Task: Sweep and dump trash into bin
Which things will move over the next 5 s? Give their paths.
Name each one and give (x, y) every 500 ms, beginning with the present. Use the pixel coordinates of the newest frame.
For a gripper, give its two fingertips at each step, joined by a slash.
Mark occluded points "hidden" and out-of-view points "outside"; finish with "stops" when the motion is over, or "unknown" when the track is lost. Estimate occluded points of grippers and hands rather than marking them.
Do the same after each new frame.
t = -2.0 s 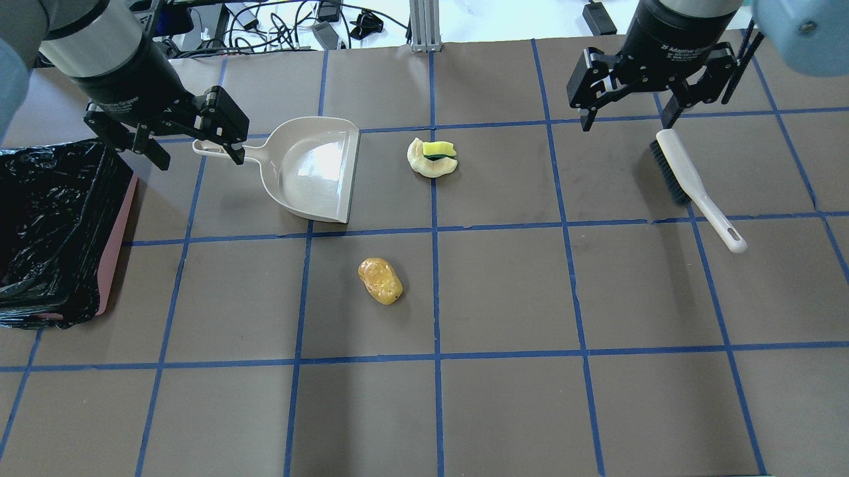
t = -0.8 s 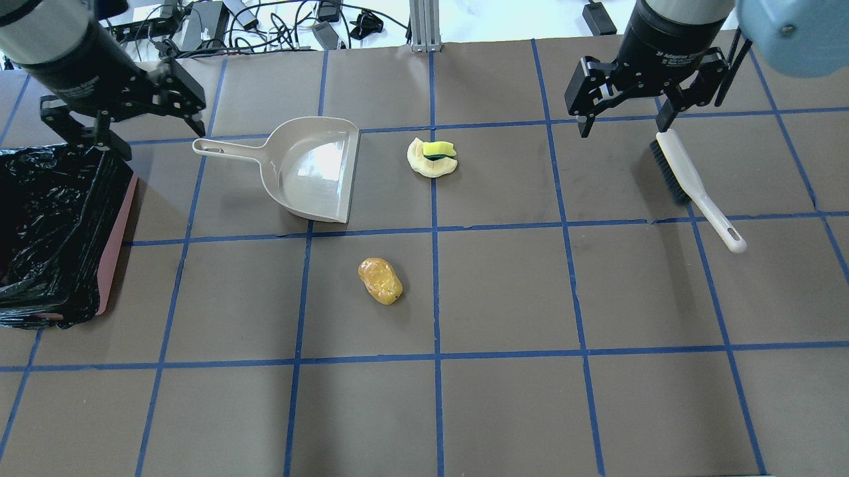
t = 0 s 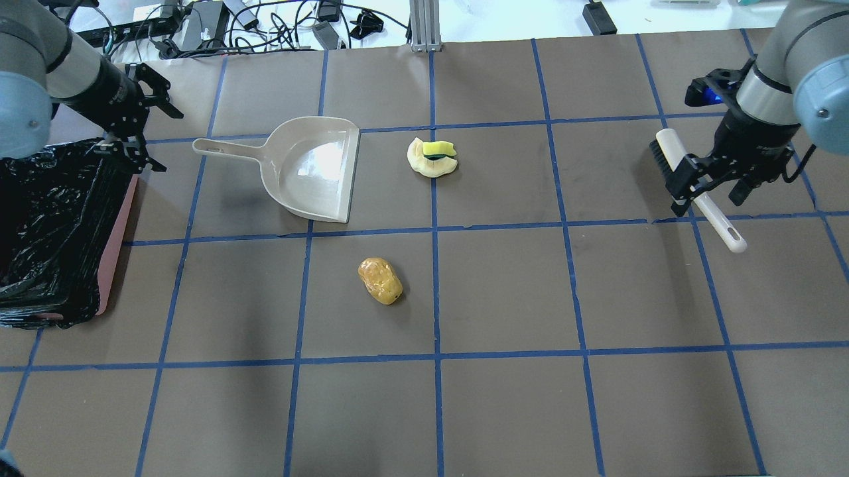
beige dustpan: (300, 166) (300, 166) (300, 166) (304, 162) (322, 144) (333, 140) (338, 149) (342, 158) (338, 167) (323, 176) (309, 193)
white brush with black bristles: (691, 186) (691, 186) (691, 186) (692, 184) (695, 177) (650, 174) (561, 176) (472, 177) (430, 185) (441, 202) (448, 232)
yellow-green sponge piece: (439, 151) (439, 151) (439, 151) (439, 151) (439, 151) (432, 152) (418, 152) (404, 153) (381, 158) (346, 167) (317, 184)
pale curved bread piece: (430, 162) (430, 162) (430, 162) (430, 162) (430, 162) (422, 163) (409, 164) (395, 166) (373, 172) (341, 182) (313, 199)
robot's left gripper: (165, 169)/(180, 121) (208, 159)/(211, 115) (225, 168)/(223, 128) (230, 170)/(228, 134) (248, 148)/(248, 133) (277, 141)/(279, 126) (277, 159)/(281, 145) (276, 156)/(280, 141) (278, 153)/(281, 139) (271, 151)/(275, 136) (235, 173)/(242, 158)
robot's right gripper: (677, 211)/(731, 201) (702, 206)/(752, 191) (711, 227)/(755, 218) (707, 240)/(746, 233) (720, 238)/(733, 236) (695, 213)/(710, 211) (579, 228)/(594, 227) (477, 231)/(491, 229) (381, 225)/(395, 224) (416, 221)/(431, 220) (444, 295)/(462, 297)

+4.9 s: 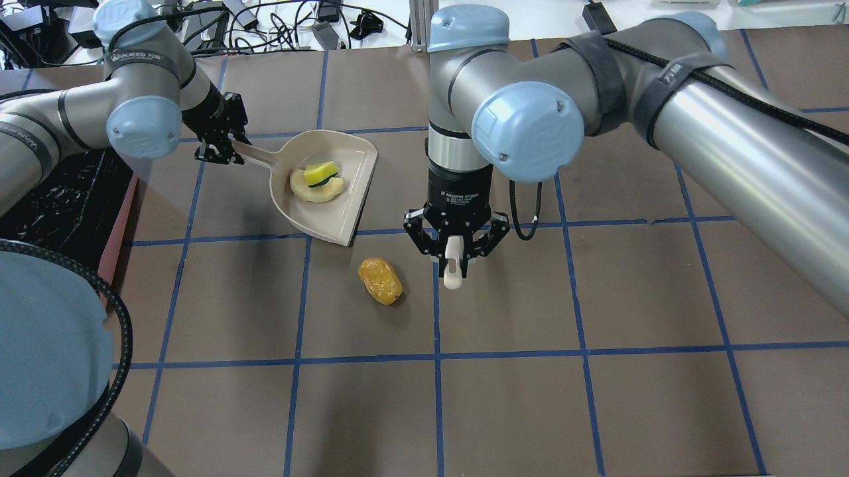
beige dustpan: (312, 183) (300, 230) (300, 256) (301, 256) (302, 251) (302, 236) (303, 237) (304, 242) stops
white brush with black bristles: (450, 215) (443, 291) (409, 309) (384, 278) (353, 253) (363, 248) (392, 271) (379, 286) (348, 286) (357, 266) (368, 258)
yellow-green sponge piece: (320, 174) (308, 220) (308, 245) (310, 243) hidden hidden hidden hidden hidden hidden hidden
pale curved bread piece: (316, 189) (304, 235) (304, 261) (304, 257) hidden (302, 228) (304, 234) hidden hidden (305, 242) (306, 243)
robot's left gripper: (242, 163)/(248, 149) (225, 209)/(233, 194) (223, 238)/(231, 224) (225, 239)/(232, 224) (227, 235)/(234, 220) (227, 223)/(232, 208) (227, 223)/(232, 207) (230, 236)/(234, 220) stops
robot's right gripper: (444, 274)/(462, 275) (434, 343)/(450, 350) (392, 360)/(405, 368) (323, 313)/(335, 321) (288, 283)/(300, 291) (317, 286)/(331, 292) (371, 345)/(387, 348) (362, 396)/(377, 397) (318, 343)/(333, 346) (320, 313)/(334, 317) (351, 327)/(366, 329)

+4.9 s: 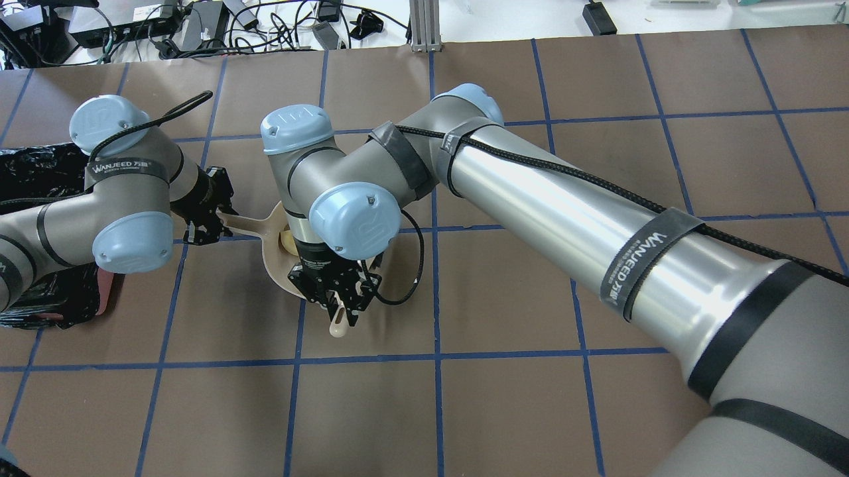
beige dustpan: (305, 244) (311, 249) (308, 209) (304, 164) (251, 130) (170, 108) (56, 127) (12, 161) (2, 179) (0, 188) (0, 192)
white brush with black bristles: (363, 257) (385, 259) (494, 207) (615, 147) (659, 157) (687, 168) (687, 169) (685, 174) stops
yellow-green sponge piece: hidden (309, 231) (307, 189) (304, 143) (251, 112) (170, 92) (55, 113) (9, 140) hidden hidden hidden
pale curved bread piece: (305, 242) (310, 246) (307, 208) (304, 163) (253, 134) (175, 115) (62, 137) (13, 169) (0, 183) hidden (3, 221)
golden-brown bread roll: hidden hidden hidden (349, 139) (295, 105) (213, 78) (97, 100) (43, 138) (20, 159) (15, 174) (23, 271)
robot's left gripper: (231, 235)/(235, 219) (237, 238)/(242, 222) (244, 224)/(249, 208) (223, 162)/(227, 146) (147, 127)/(149, 109) (54, 127)/(54, 109) outside outside outside outside outside
robot's right gripper: (345, 323)/(360, 326) (372, 324)/(388, 325) (475, 244)/(491, 243) (619, 202)/(635, 201) (698, 222)/(713, 222) (705, 222)/(719, 221) (702, 227)/(717, 226) (701, 228)/(717, 227) (694, 217)/(737, 214) (732, 162)/(794, 155) (768, 114)/(844, 107)

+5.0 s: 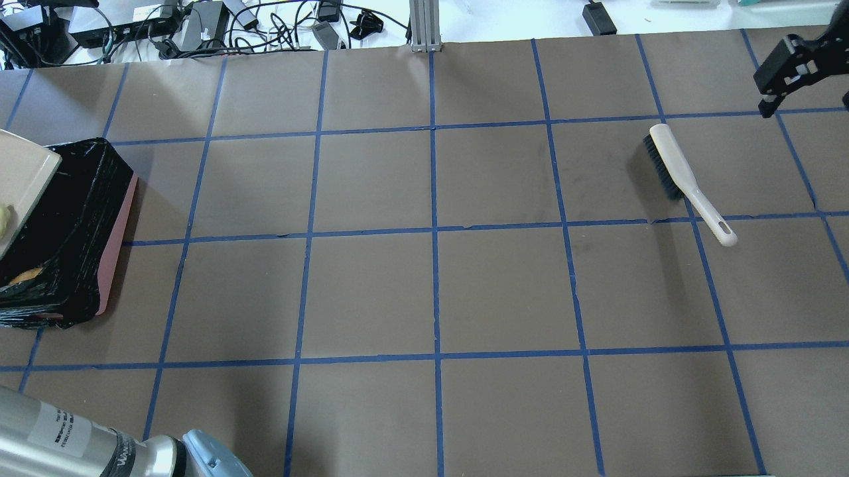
beige dustpan: (0, 192) (0, 165) (3, 145) (40, 117) (116, 85) (206, 105) (268, 138) (293, 155) (294, 160) stops
yellow-green sponge piece: hidden (56, 217) (72, 203) (82, 195) stops
pale curved bread piece: (3, 221) (47, 249) (54, 248) (56, 246) (56, 246) (56, 246) (56, 246) hidden hidden hidden hidden
golden-brown bread roll: (24, 278) (38, 265) (42, 262) (44, 261) (44, 261) (44, 261) hidden hidden hidden hidden hidden
robot's left gripper: outside outside outside outside (20, 31)/(31, 12) (159, 98)/(166, 81) (204, 140)/(208, 125) (228, 152)/(232, 137) (232, 157)/(237, 143) (228, 157)/(233, 143) (224, 159)/(228, 146)
robot's right gripper: (764, 112)/(841, 106) (617, 117)/(695, 120) (539, 102)/(615, 103) (530, 96)/(606, 96) (531, 126)/(606, 127) (528, 124)/(602, 125) (537, 123)/(611, 122) (540, 121)/(615, 120) (543, 112)/(618, 111) stops

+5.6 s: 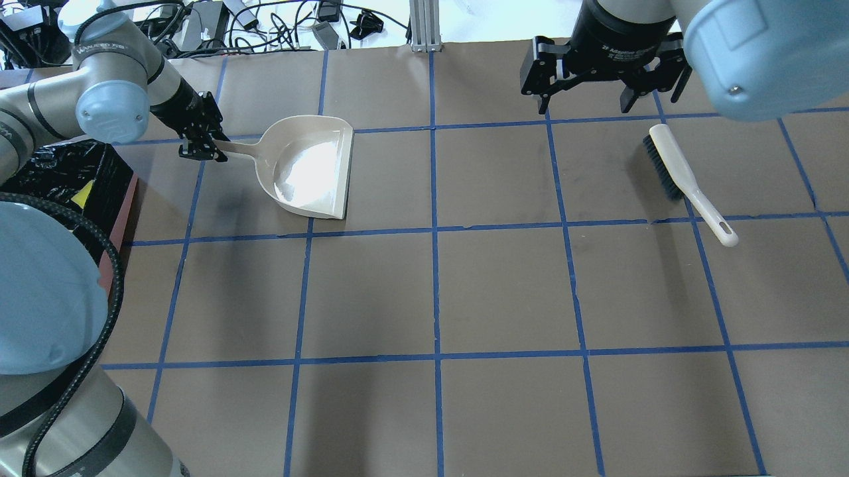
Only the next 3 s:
robot's left gripper: (225, 161)/(228, 147) (223, 160)/(226, 146) (218, 159)/(223, 137) (200, 138)/(222, 111) (173, 108)/(223, 83) (158, 110)/(221, 93) (153, 119)/(219, 115)

